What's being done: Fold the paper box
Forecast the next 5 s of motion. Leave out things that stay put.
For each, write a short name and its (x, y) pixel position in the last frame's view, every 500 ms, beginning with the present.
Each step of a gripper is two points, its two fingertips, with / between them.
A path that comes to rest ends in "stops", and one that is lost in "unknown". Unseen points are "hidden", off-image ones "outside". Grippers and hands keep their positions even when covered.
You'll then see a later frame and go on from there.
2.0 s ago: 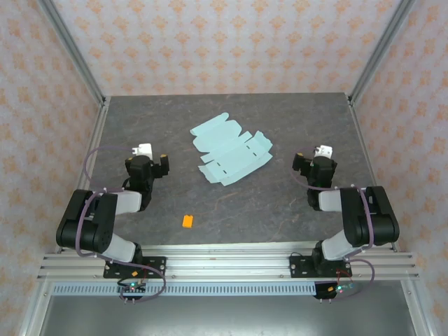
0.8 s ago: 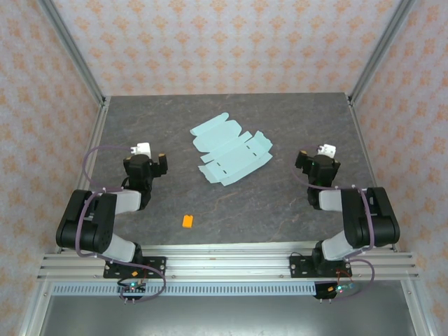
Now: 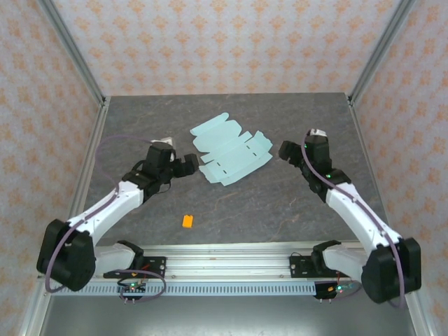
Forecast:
light blue paper box blank: (232, 150) (232, 150) (232, 150) (228, 148) (241, 128) (231, 137) (228, 146) (229, 154) (227, 155) (224, 152) (221, 148)
robot's left gripper: (171, 164)/(193, 159) (187, 164)/(207, 161) (181, 162)/(202, 159) (174, 164)/(196, 161) (173, 134)/(197, 133) (196, 81)/(215, 103) (219, 110)/(225, 129) (226, 125)/(226, 127) (211, 124)/(211, 125) stops
robot's right gripper: (287, 145)/(307, 152) (263, 165)/(279, 171) (253, 165)/(263, 173) (259, 158)/(260, 160) (271, 121)/(271, 121) (260, 114)/(260, 114) (253, 126)/(253, 126) (252, 128)/(252, 128) (254, 139)/(260, 128) (256, 133)/(263, 119) (250, 131)/(253, 122)

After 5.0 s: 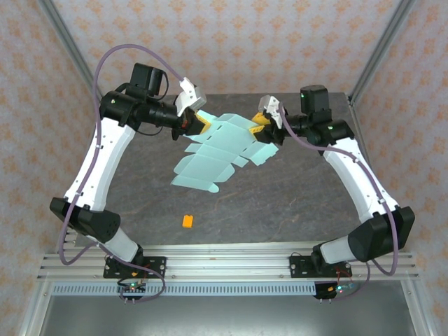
robot's left gripper: (209, 125)/(209, 125) (208, 123)/(208, 124) (210, 119)/(210, 119) (210, 118)/(210, 118) (211, 119)/(211, 119) (210, 120)/(211, 120) (211, 122)/(211, 122) (211, 121)/(211, 122) (211, 119)/(212, 119) (209, 117)/(213, 119) (177, 129)/(193, 137)
robot's right gripper: (250, 131)/(252, 122) (246, 130)/(246, 129) (246, 127)/(246, 126) (246, 126)/(247, 125) (246, 127)/(250, 120) (244, 129)/(249, 119) (246, 125)/(253, 112) (244, 126)/(245, 126) (246, 124)/(246, 124) (252, 130)/(252, 130) (257, 141)/(257, 141)

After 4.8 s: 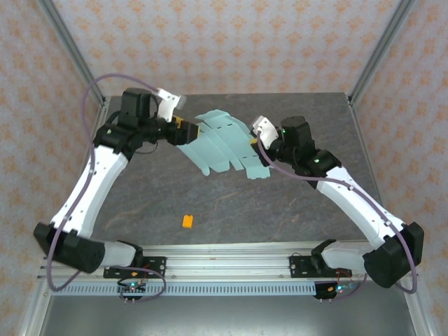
light blue paper box blank: (225, 144) (231, 151) (238, 158) (244, 165) (243, 164) (242, 164) (240, 166) (240, 165) (245, 162) (248, 162) (246, 167)
robot's left gripper: (186, 123)/(199, 129) (180, 126)/(197, 136) (180, 130)/(198, 136) (219, 164)/(230, 171) (235, 167)/(240, 170) (239, 169)/(241, 171) (241, 169)/(244, 169) (243, 168)/(246, 168) (243, 165)/(249, 165) (242, 168)/(247, 169) (239, 173)/(242, 173)
robot's right gripper: (253, 141)/(253, 141) (255, 135)/(255, 135) (256, 151)/(256, 151) (268, 151)/(268, 151) (266, 150)/(266, 150) (265, 151)/(265, 151) (261, 152)/(261, 152) (254, 152)/(254, 151) (259, 144)/(259, 144) (259, 139)/(259, 139) (253, 145)/(253, 144)

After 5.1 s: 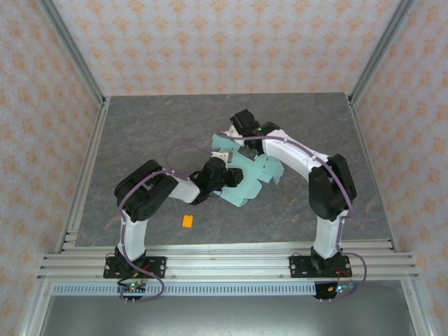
light blue paper box blank: (245, 168) (241, 170) (243, 170) (244, 169) (246, 169) (236, 162) (232, 167) (231, 168) (230, 168) stops
robot's left gripper: (238, 172)/(242, 172) (237, 171)/(241, 171) (225, 170)/(233, 169) (188, 163)/(198, 160) (182, 161)/(192, 157) (193, 158)/(205, 158) (197, 155)/(211, 160) (205, 152)/(216, 157) (212, 155)/(218, 160) (199, 145)/(210, 151) (210, 153)/(215, 157)

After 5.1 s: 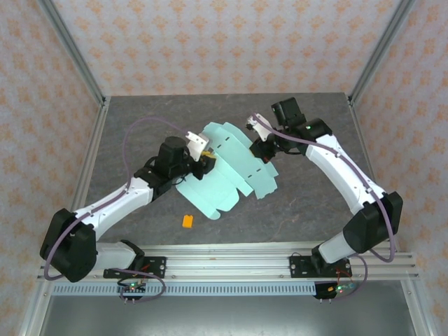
robot's left gripper: (210, 154)/(216, 158) (219, 156)/(223, 161) (215, 157)/(220, 162) (198, 149)/(209, 154) (207, 152)/(212, 155) (216, 154)/(220, 157) (213, 153)/(221, 159) (216, 136)/(225, 142) (220, 128)/(228, 134) (227, 138)/(231, 142) (229, 138)/(235, 145)

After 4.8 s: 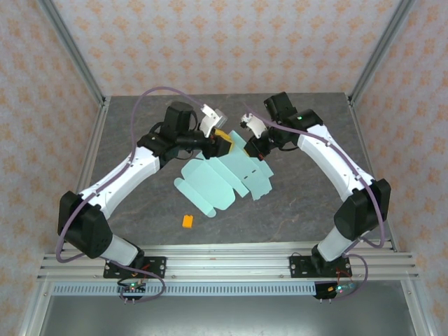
light blue paper box blank: (224, 169) (237, 168) (250, 174) (250, 173) (252, 171) (253, 170) (254, 171) (255, 171) (256, 172) stops
robot's left gripper: (230, 139)/(234, 145) (208, 144)/(217, 150) (186, 157)/(198, 157) (188, 156)/(200, 156) (198, 149)/(209, 150) (206, 151)/(216, 155) (213, 155)/(220, 159) (223, 157)/(229, 163) (217, 158)/(223, 163) (206, 145)/(213, 149) (225, 155)/(230, 160)
robot's right gripper: (245, 151)/(245, 151) (254, 148)/(254, 148) (262, 149)/(262, 148) (257, 148)/(258, 147) (256, 144)/(256, 144) (254, 144)/(254, 144) (254, 145)/(254, 145) (256, 144)/(256, 144) stops

